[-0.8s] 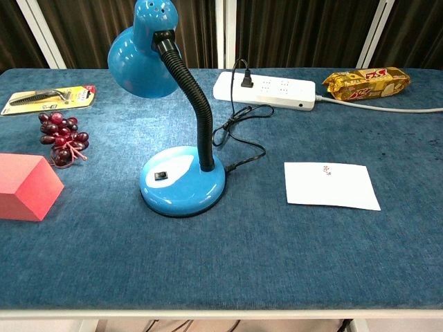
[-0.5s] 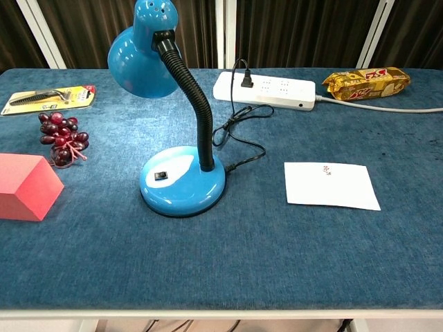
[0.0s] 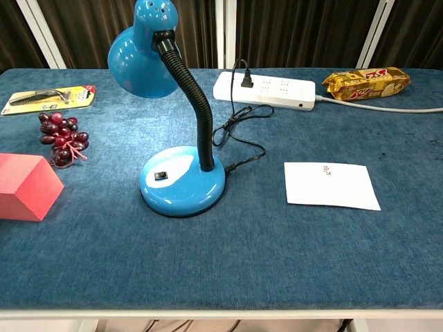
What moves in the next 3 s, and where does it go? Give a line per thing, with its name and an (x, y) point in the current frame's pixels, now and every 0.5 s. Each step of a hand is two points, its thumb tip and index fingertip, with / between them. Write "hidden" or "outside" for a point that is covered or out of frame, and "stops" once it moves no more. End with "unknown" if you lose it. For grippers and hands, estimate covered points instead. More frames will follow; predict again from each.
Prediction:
left robot hand: outside outside (122, 245)/(176, 158) (123, 248)/(170, 169) (119, 248)/(167, 174) (119, 247)/(166, 174) (122, 245)/(167, 171)

